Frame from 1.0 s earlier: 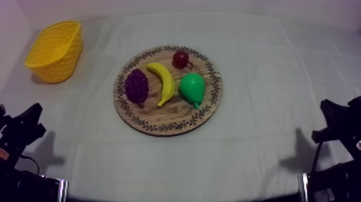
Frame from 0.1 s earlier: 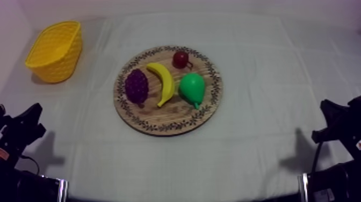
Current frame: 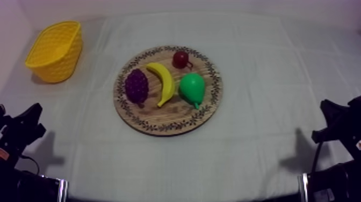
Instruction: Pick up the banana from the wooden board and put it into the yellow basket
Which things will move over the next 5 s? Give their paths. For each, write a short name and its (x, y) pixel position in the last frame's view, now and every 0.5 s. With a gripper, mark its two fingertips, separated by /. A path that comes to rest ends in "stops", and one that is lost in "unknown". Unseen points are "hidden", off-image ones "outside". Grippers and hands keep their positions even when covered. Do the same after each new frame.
yellow banana: (165, 83) (165, 83) (165, 83) (165, 83) (165, 83) (165, 83) (165, 83) (165, 83) (165, 83) (162, 83) (148, 73)
robot's left gripper: (40, 107)/(40, 107) (40, 107)/(40, 107) (42, 108)/(42, 108) (16, 76)/(16, 76) (40, 4)/(40, 4) (123, 14)/(123, 14) (150, 54)/(152, 55) (138, 60)/(170, 63) (146, 70)/(177, 74) (149, 78)/(176, 81) (152, 77)/(164, 77)

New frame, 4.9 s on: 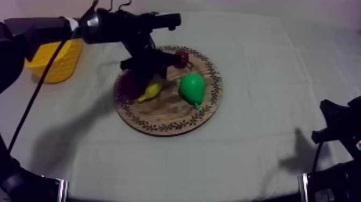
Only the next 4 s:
yellow banana: (153, 83) (129, 35) (50, 3) (41, 21) (51, 47) hidden hidden hidden hidden
robot's left gripper: (152, 79)/(164, 79) (126, 31)/(140, 31) outside (30, 20)/(40, 17) (23, 29)/(44, 22) outside/(8, 20) outside (24, 99)/(25, 99) (34, 106)/(34, 106)

